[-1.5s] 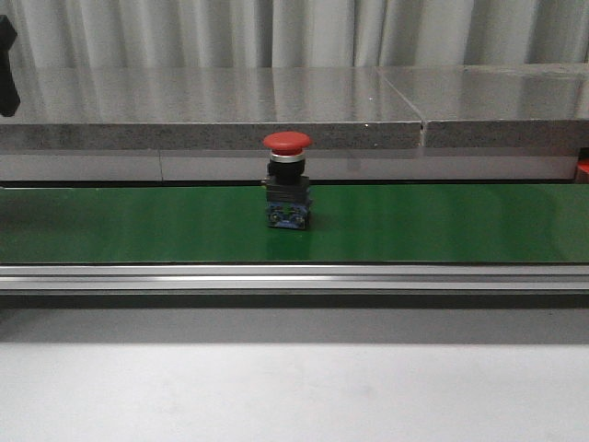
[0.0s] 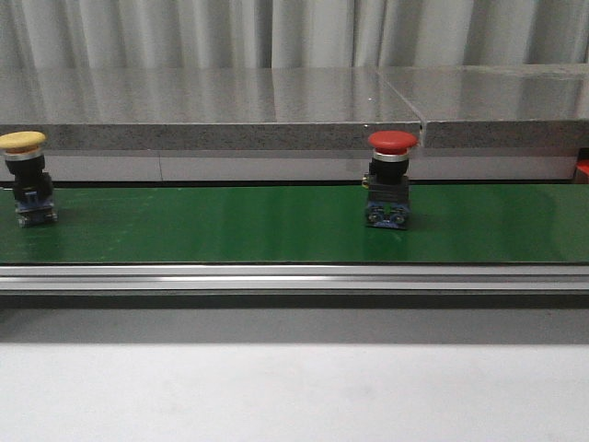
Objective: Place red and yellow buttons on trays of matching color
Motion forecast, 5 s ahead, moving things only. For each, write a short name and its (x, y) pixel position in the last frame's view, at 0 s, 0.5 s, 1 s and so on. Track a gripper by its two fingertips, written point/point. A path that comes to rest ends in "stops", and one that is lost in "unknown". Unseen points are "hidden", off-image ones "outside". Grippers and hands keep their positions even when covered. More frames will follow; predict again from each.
red mushroom push button: (389, 181) (424, 181) (460, 180) (497, 179) (542, 149) hidden hidden hidden hidden hidden hidden
yellow mushroom push button: (29, 179) (62, 178) (95, 178) (127, 178) (158, 178) (190, 178) (223, 178) (255, 178) (287, 178) (318, 178) (350, 177)
robot's right gripper: outside outside (586, 115)/outside (497, 160)/(557, 155) (518, 171)/(549, 168) outside outside outside outside outside outside

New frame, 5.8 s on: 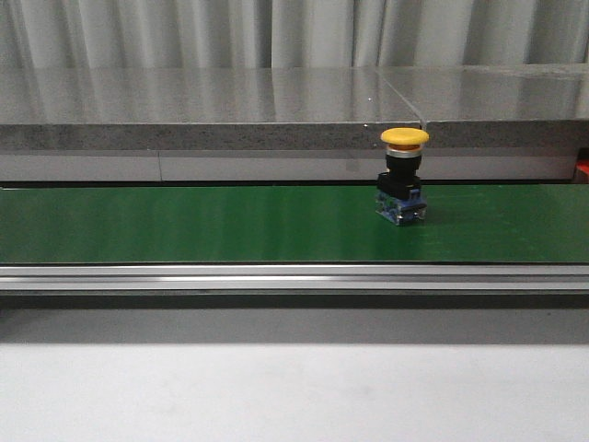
yellow mushroom push button: (402, 177) (432, 177) (461, 177) (479, 172) hidden hidden hidden hidden hidden hidden hidden
robot's right gripper: outside (538, 135)/outside (469, 159)/(513, 150) (477, 150)/(506, 146) outside outside outside outside outside outside outside

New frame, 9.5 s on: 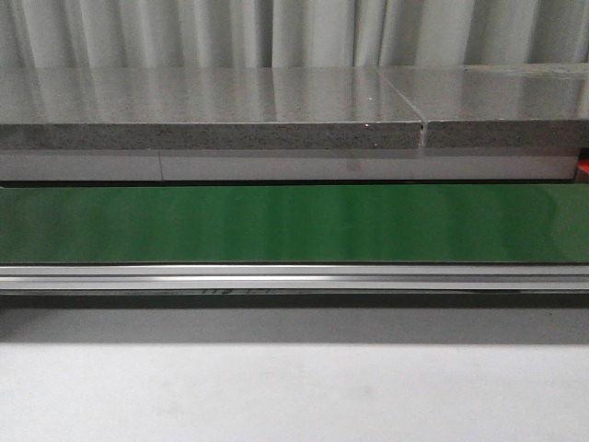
red mushroom push button: hidden hidden hidden hidden (0, 201) (4, 188) (25, 185) (51, 184) (86, 183) (124, 182) (153, 182)

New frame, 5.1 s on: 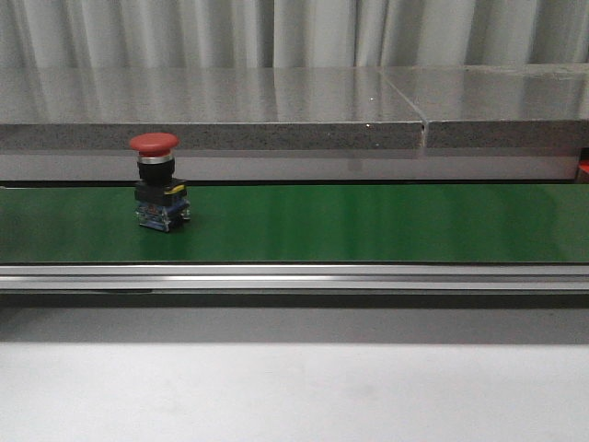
red mushroom push button: (159, 182) (191, 182) (224, 182) (259, 182) (294, 182) (329, 182) (364, 182) (397, 181) (431, 181) (466, 181) (500, 180)
yellow mushroom push button: hidden hidden hidden hidden hidden (2, 195) (20, 188) (49, 187) (81, 187) (114, 186) (149, 186)
robot's right gripper: outside outside outside outside outside outside outside outside outside outside (509, 178)/(570, 170)

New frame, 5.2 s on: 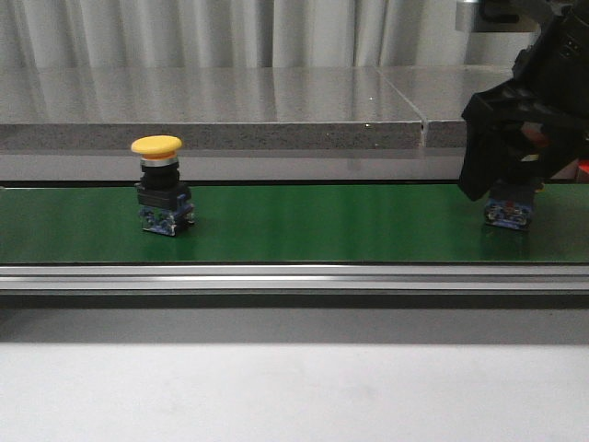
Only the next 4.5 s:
red mushroom push button: (514, 180) (560, 107) hidden hidden hidden hidden hidden hidden hidden hidden
yellow mushroom push button: (163, 186) (200, 186) (234, 185) (269, 185) (305, 185) (339, 185) (370, 185) (402, 185) (438, 184) (477, 184)
robot's right gripper: (496, 187)/(551, 180) (539, 117)/(573, 115) outside outside outside outside outside outside outside outside

